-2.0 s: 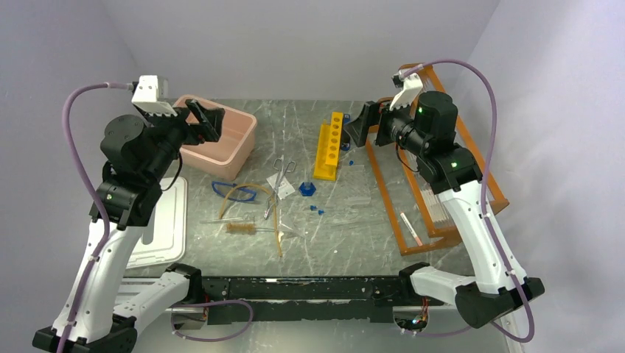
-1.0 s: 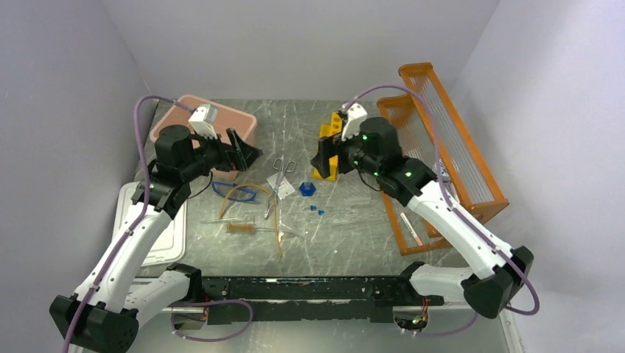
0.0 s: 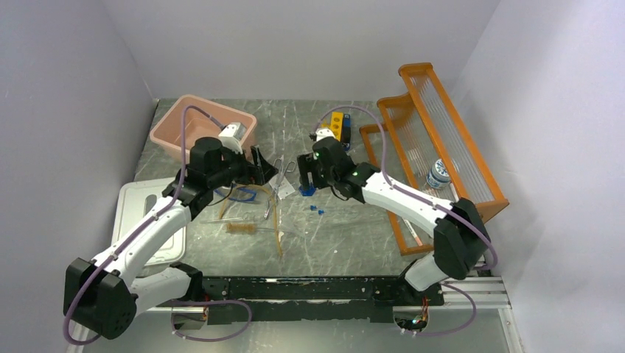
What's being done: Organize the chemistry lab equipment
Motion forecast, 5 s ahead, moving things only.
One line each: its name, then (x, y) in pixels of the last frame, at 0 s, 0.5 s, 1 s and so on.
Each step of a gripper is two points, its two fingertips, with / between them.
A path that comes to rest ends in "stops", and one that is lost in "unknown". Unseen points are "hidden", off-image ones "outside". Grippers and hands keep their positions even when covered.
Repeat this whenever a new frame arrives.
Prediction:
clear glass test tube: (343, 223) (343, 223) (343, 223) hidden hidden hidden hidden (312, 170) (301, 139) (294, 129) (289, 128)
robot's left gripper: (257, 166)/(277, 169) (259, 172)/(279, 174) (257, 167)/(278, 170) (252, 162)/(274, 164) (247, 149)/(270, 149) (243, 145)/(267, 145) (237, 144)/(261, 143) (255, 143)/(277, 150) (285, 156)/(295, 166) (294, 151)/(299, 158) (298, 148)/(299, 150)
robot's right gripper: (301, 180)/(323, 174) (332, 209)/(347, 202) (338, 221)/(348, 205) (345, 234)/(349, 218) (340, 233)/(341, 227) (336, 231)/(337, 226) (325, 213)/(326, 209) (308, 168)/(311, 165) (301, 127)/(305, 126) (294, 121)/(297, 120) (287, 115)/(300, 113)

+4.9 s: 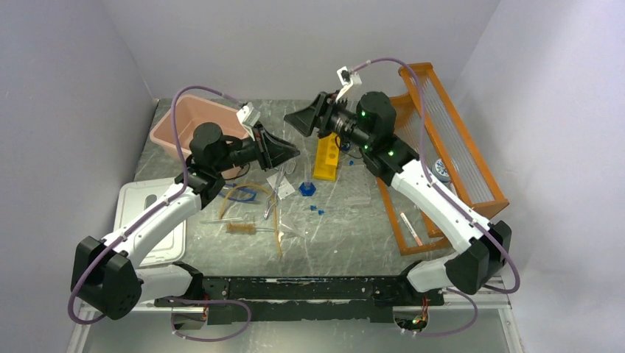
clear glass test tube: (288, 128) (296, 133) hidden hidden hidden hidden hidden hidden (337, 116) stops
robot's left gripper: (298, 149)/(299, 151) (297, 151)/(298, 153) (286, 135)/(299, 145) (263, 133)/(284, 135) (263, 134)/(284, 135) (269, 139)/(288, 139) (270, 135)/(288, 136) (271, 137)/(290, 137) (264, 135)/(285, 135) (256, 141)/(277, 142) (254, 150)/(274, 151)
robot's right gripper: (286, 116)/(299, 114) (295, 124)/(302, 125) (304, 110)/(309, 110) (339, 89)/(344, 89) (337, 86)/(342, 86) (337, 97)/(342, 96) (334, 105)/(339, 104) (331, 106)/(342, 105) (329, 103)/(350, 103) (338, 105)/(351, 105) (318, 196)/(325, 192)

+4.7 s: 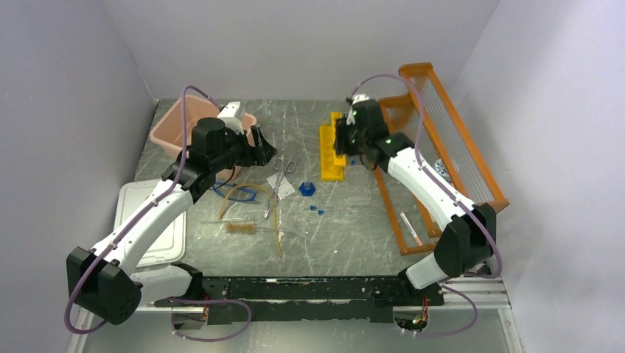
robot's left gripper: (255, 148)/(275, 149) (253, 150)/(273, 151) (253, 150)/(273, 151) (252, 151)/(272, 151) (251, 152)/(271, 152) (251, 152)/(271, 152) (251, 154)/(271, 154) (251, 157)/(271, 157) stops
robot's right gripper: (334, 147)/(346, 146) (328, 198)/(336, 195) (350, 173)/(366, 174) (349, 162)/(357, 162) (349, 159)/(352, 159) (346, 162)/(353, 162) (352, 165)/(355, 165) (352, 166)/(355, 165) (353, 166)/(356, 166) (353, 166)/(356, 165) (348, 167)/(361, 166)

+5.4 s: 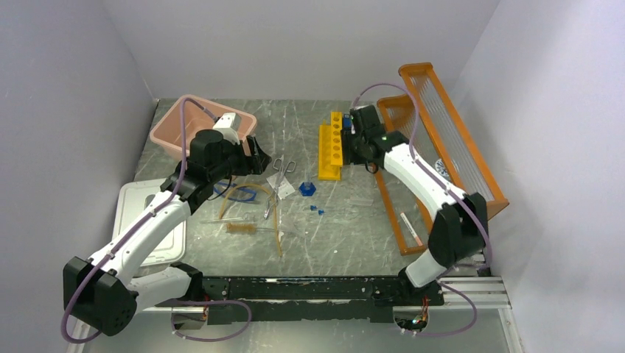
blue-capped tube: (330, 211) (330, 211) (330, 211) (329, 211) (327, 210) (322, 203) (307, 180) (294, 162) (289, 156) (289, 155) (293, 161)
robot's left gripper: (248, 157)/(269, 157) (247, 159)/(269, 159) (247, 159)/(269, 159) (247, 159)/(269, 160) (247, 159)/(269, 160) (246, 158)/(268, 159) (269, 171)/(284, 175) (293, 170)/(300, 174) (297, 171)/(298, 171) (292, 170)/(293, 171) (291, 173)/(292, 175)
robot's right gripper: (345, 160)/(361, 159) (329, 208)/(336, 204) (324, 216)/(338, 207) (325, 219)/(334, 212) (325, 220)/(330, 216) (324, 212)/(326, 210) (304, 178)/(306, 177) (290, 159)/(292, 159) (288, 160)/(294, 158) (285, 150)/(296, 149) (290, 157)/(296, 156)

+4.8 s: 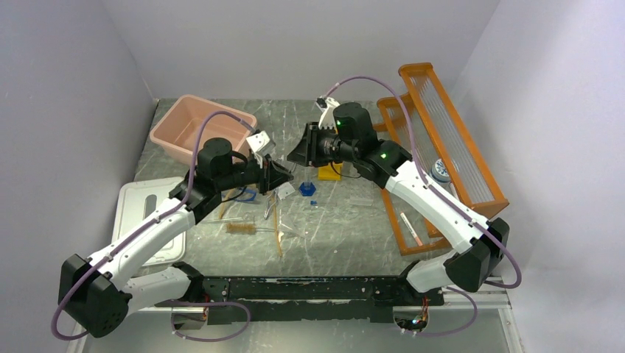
robot's left gripper: (291, 173)/(292, 174) (290, 171)/(293, 176) (281, 163)/(296, 176) (278, 157)/(295, 167) (261, 156)/(281, 162) (260, 164)/(281, 169) (261, 165)/(281, 171) stops
robot's right gripper: (289, 157)/(294, 156) (293, 156)/(296, 156) (344, 150)/(348, 150) (368, 163)/(371, 164) (364, 160)/(367, 161) (360, 163)/(363, 164) (358, 165)/(361, 165) (358, 167)/(360, 167) (357, 169)/(360, 170) (355, 168)/(361, 169) (351, 154)/(369, 157)

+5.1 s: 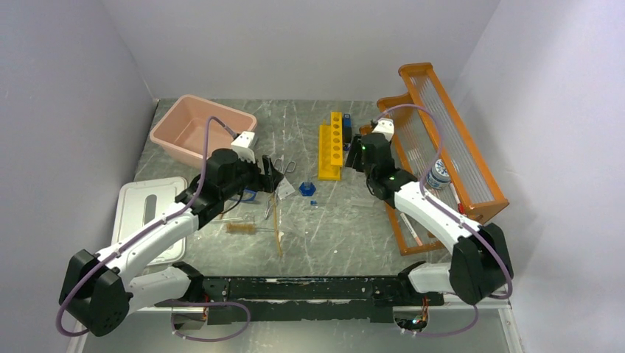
blue-capped tube: (323, 205) (323, 205) hidden (318, 198) (320, 193) (319, 178) (317, 171) (317, 172) (319, 173) (321, 173) (332, 168)
robot's left gripper: (262, 169)/(282, 174) (256, 158)/(278, 160) (251, 147)/(274, 149) (247, 149)/(271, 149) (252, 163)/(274, 163) (288, 176)/(303, 179) (315, 182)/(320, 183) (319, 186)/(320, 186) (318, 183)/(319, 184) (316, 188)/(317, 189) (314, 183)/(319, 193)
robot's right gripper: (351, 153)/(368, 156) (322, 201)/(336, 195) (315, 207)/(328, 199) (320, 205)/(324, 203) (325, 200)/(328, 199) (320, 168)/(323, 168) (313, 160)/(315, 160) (316, 162)/(331, 163) (319, 164)/(330, 165) (322, 167)/(325, 167) (325, 167)/(328, 167)

